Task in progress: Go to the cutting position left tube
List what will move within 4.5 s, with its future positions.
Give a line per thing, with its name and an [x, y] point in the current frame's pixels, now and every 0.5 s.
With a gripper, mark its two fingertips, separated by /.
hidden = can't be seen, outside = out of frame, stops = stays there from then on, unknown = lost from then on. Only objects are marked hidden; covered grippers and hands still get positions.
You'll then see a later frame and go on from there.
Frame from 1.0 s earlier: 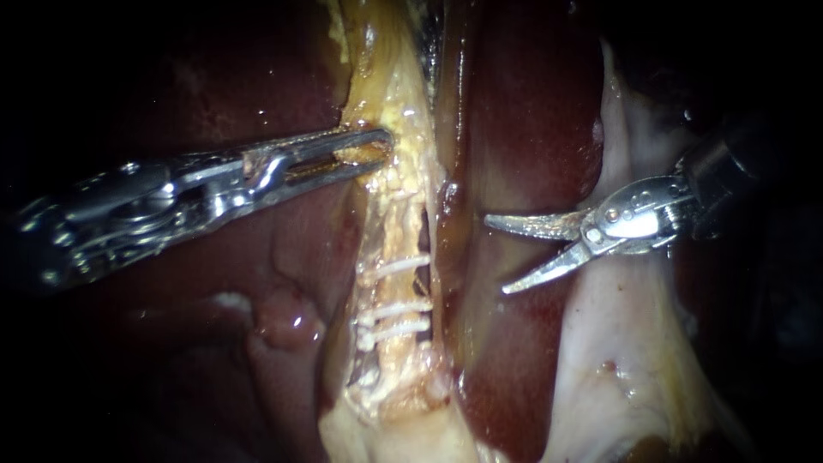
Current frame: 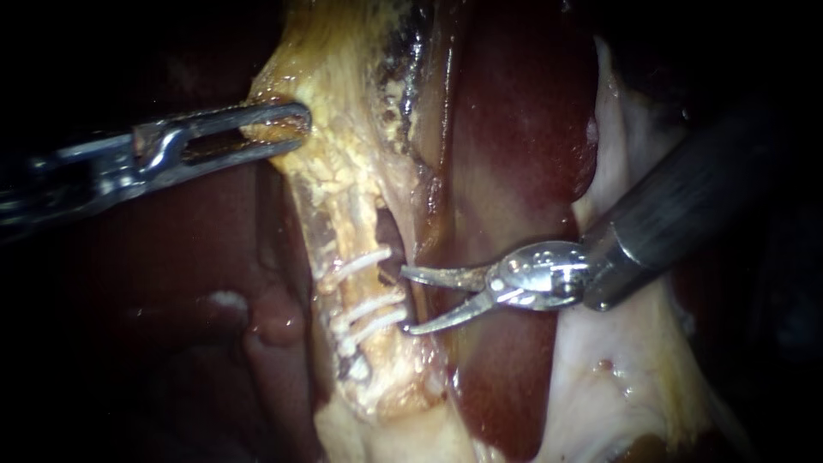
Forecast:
pale tube with white clips: [363, 280] [359, 283] [346, 283] [325, 282] [336, 283] [343, 283] [341, 283] [330, 283] stops
left gripper: [307, 111]/[306, 139] [300, 113]/[297, 144] [294, 110]/[293, 141] [294, 109]/[292, 140] [295, 109]/[292, 140] [296, 109]/[293, 140] [293, 100]/[290, 131] [305, 97]/[303, 128] stops
right gripper: [401, 270]/[408, 331] [375, 266]/[379, 327] [364, 276]/[365, 336] [330, 279]/[327, 336] [336, 284]/[330, 333] [337, 287]/[327, 333] [331, 296]/[318, 345] [304, 305]/[291, 344] [293, 298]/[279, 329] [293, 298]/[280, 328]

